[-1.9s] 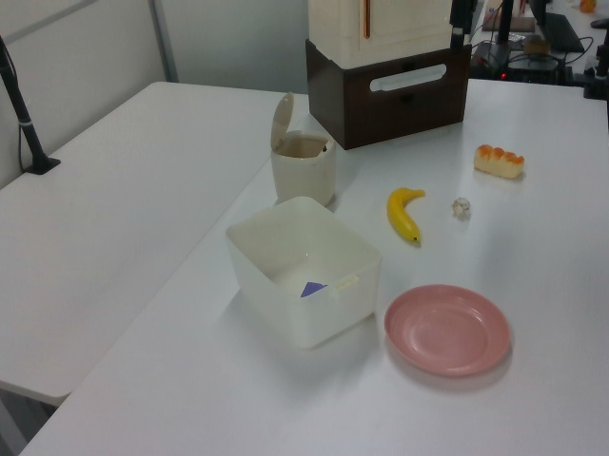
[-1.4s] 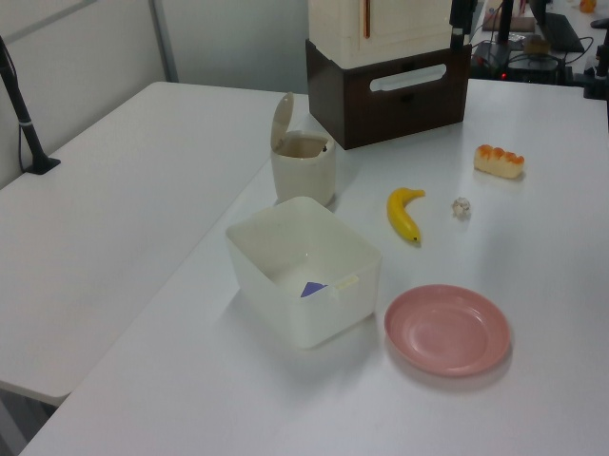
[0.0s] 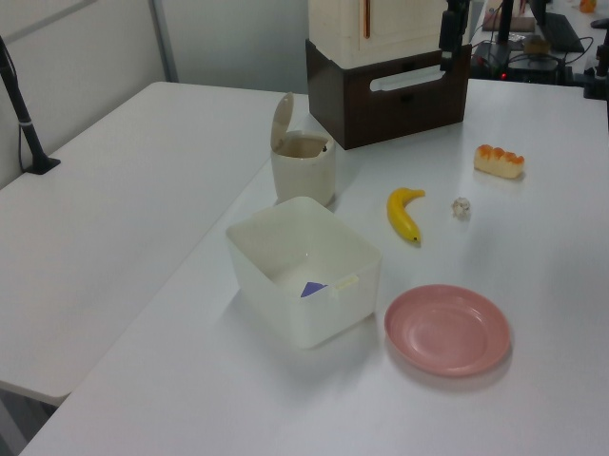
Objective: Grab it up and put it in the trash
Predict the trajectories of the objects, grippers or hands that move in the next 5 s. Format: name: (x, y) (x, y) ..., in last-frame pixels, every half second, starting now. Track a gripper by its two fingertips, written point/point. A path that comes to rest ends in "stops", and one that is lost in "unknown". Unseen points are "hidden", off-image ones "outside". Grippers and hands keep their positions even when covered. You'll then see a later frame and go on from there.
crumpled paper ball: (462, 207) (462, 207) (462, 207) (462, 207) (462, 207) (462, 207) (462, 207) (462, 206) (462, 204) (456, 197) (433, 168)
gripper: (455, 57)/(446, 71) (463, 88)/(454, 104) (484, 130)/(476, 148) (481, 154)/(473, 175) (478, 178)/(472, 199) (476, 194)/(471, 215) (469, 193)/(464, 215) (467, 202)/(462, 221) (462, 207)/(460, 216) (460, 206)/(458, 214) (436, 173)/(433, 181)

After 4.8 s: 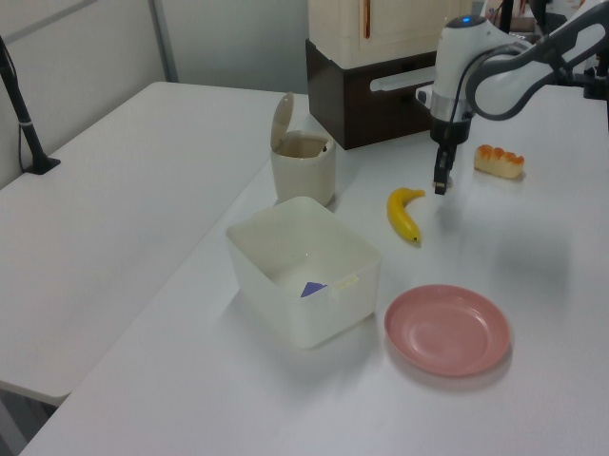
crumpled paper ball: (442, 183) (415, 141) (384, 117) (352, 127) (331, 132) (318, 133) hidden hidden hidden hidden hidden
gripper: (444, 187)/(442, 194) (415, 142)/(412, 149) (385, 117)/(381, 125) (350, 133)/(347, 140) (330, 128)/(326, 135) (312, 136)/(308, 144) (315, 125)/(304, 146) (337, 107)/(324, 127) (392, 81)/(378, 101) (428, 56)/(414, 74) (459, 37)/(449, 50)

